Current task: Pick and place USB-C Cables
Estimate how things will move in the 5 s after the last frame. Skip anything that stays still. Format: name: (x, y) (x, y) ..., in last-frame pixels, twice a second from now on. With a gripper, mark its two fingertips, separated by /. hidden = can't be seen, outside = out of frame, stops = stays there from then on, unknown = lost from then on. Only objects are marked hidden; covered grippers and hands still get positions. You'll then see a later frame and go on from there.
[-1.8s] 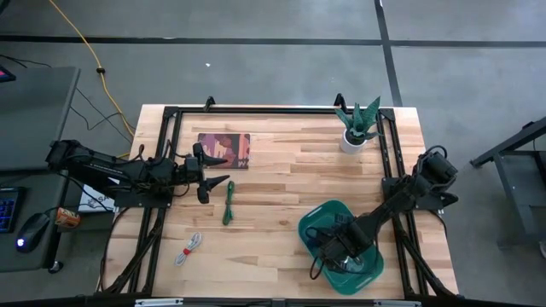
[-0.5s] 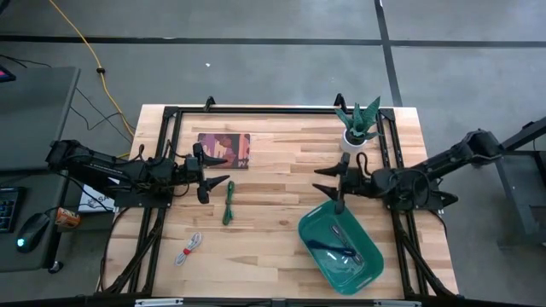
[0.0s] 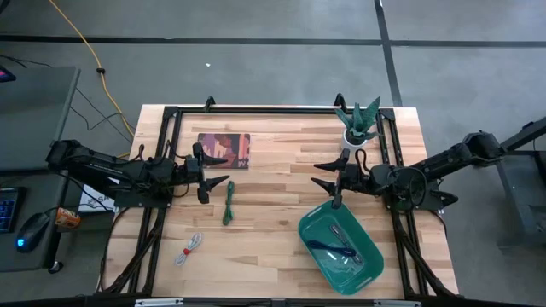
green coiled cable: (229, 203) (229, 203) (229, 203) (229, 203) (229, 203) (229, 203) (229, 203) (229, 203) (234, 197) (243, 191) (253, 186)
robot's left gripper: (228, 162)/(230, 176) (228, 162)/(230, 176) (228, 163)/(230, 176) (231, 161)/(236, 171) (224, 153)/(232, 163) (219, 194)/(228, 202) (226, 201)/(234, 208) (223, 207)/(231, 214) (224, 207)/(224, 208) (258, 185)/(258, 185) (264, 181)/(264, 181)

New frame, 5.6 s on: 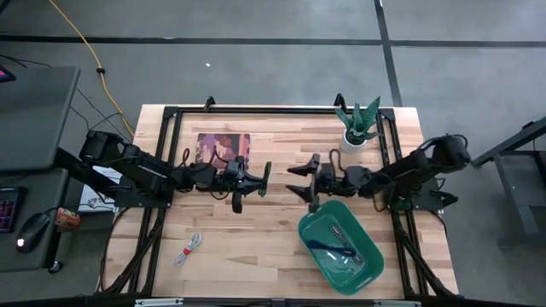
green coiled cable: (265, 179) (266, 181) (270, 180) (274, 178) (288, 177) (309, 176) (322, 185) (322, 208) (322, 230) hidden hidden
robot's left gripper: (267, 183)/(267, 183) (267, 187)/(267, 187) (266, 190)/(266, 190) (267, 186)/(266, 189) (252, 173)/(252, 183) (228, 162)/(228, 173) stops
robot's right gripper: (286, 185)/(287, 170) (260, 185)/(265, 166) (260, 180)/(264, 166) (263, 176)/(263, 175) (287, 173)/(287, 172) (316, 170)/(316, 170) (316, 177)/(316, 177) (319, 197)/(319, 196) (320, 235)/(321, 235) (331, 254)/(331, 254) (333, 252)/(333, 251)

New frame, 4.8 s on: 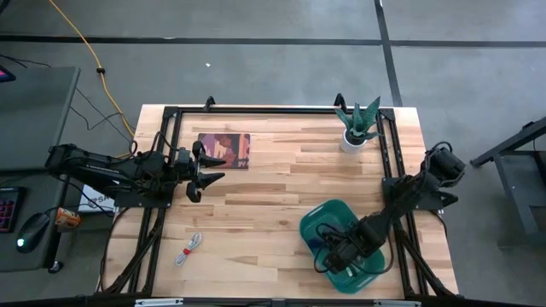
robot's left gripper: (225, 163)/(225, 174) (225, 163)/(225, 174) (225, 163)/(225, 174) (225, 163)/(225, 174) (226, 164)/(225, 175) (226, 164)/(225, 175) (226, 164)/(225, 174) (226, 163)/(225, 173) (233, 175)/(232, 184) (203, 207)/(207, 215) (188, 236)/(194, 244)
robot's right gripper: (332, 252)/(332, 252) (332, 252)/(334, 250) (326, 259)/(333, 247) (315, 239)/(320, 224) (309, 203)/(315, 187) (305, 189)/(310, 175) (304, 186)/(305, 169) stops

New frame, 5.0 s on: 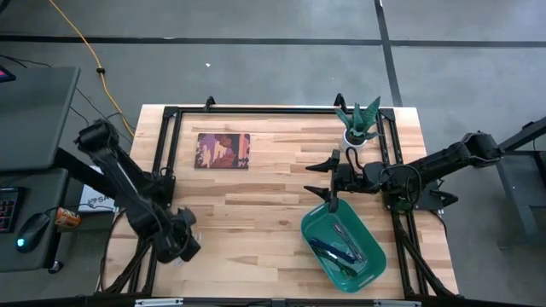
white cable with red tie: (189, 249) hidden hidden (189, 249) (189, 249) (196, 240) (218, 205) (246, 188) (260, 177) (269, 175) (270, 173)
robot's left gripper: (188, 236)/(194, 244) (191, 243)/(196, 251) (188, 236)/(194, 245) (182, 246)/(188, 254) (182, 245)/(188, 253) (187, 247)/(187, 248) (219, 208)/(219, 208) (247, 193)/(247, 193) (262, 183)/(262, 183) (271, 182)/(271, 182) (271, 179)/(271, 179)
robot's right gripper: (304, 186)/(305, 169) (304, 186)/(305, 169) (304, 186)/(305, 169) (304, 187)/(305, 170) (304, 187)/(305, 170) (304, 187)/(305, 170) (304, 187)/(305, 170) (304, 186)/(305, 168) (293, 170)/(296, 155) (279, 174)/(280, 159) (265, 178)/(266, 163)

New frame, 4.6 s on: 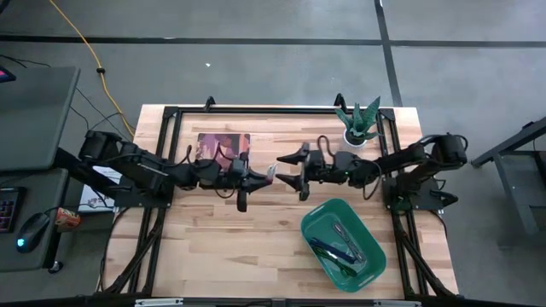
white cable with red tie: (270, 174) (270, 172) (275, 170) (282, 167) (298, 168) (313, 169) (320, 184) (332, 216) hidden (333, 251) (333, 251)
robot's left gripper: (271, 181)/(271, 181) (271, 179)/(271, 179) (271, 177)/(271, 179) (260, 171)/(260, 180) (233, 159)/(234, 169) stops
robot's right gripper: (276, 175)/(277, 160) (264, 178)/(265, 163) (267, 169)/(267, 167) (278, 165)/(278, 164) (299, 165)/(299, 164) (313, 166)/(313, 165) (312, 175)/(312, 174) (330, 211)/(330, 209) (326, 242)/(326, 241) (327, 250)/(328, 249) (325, 250)/(327, 246)

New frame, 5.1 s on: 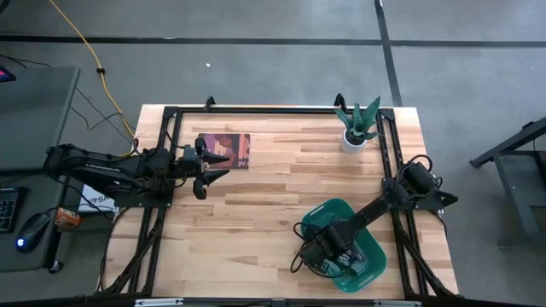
robot's left gripper: (229, 160)/(230, 170) (229, 160)/(230, 170) (229, 160)/(230, 170) (229, 160)/(230, 170) (229, 160)/(230, 170) (230, 167)/(229, 177) (218, 170)/(215, 180) (213, 172)/(211, 181) (216, 180)/(216, 180) stops
robot's right gripper: (325, 250)/(327, 245) (323, 253)/(330, 240) (337, 249)/(342, 234) (333, 212)/(340, 197) (322, 206)/(325, 192) (310, 190)/(308, 172) (307, 186)/(307, 169) (307, 185)/(307, 169) (307, 185)/(307, 169) (323, 176)/(323, 171) (336, 174)/(336, 173)

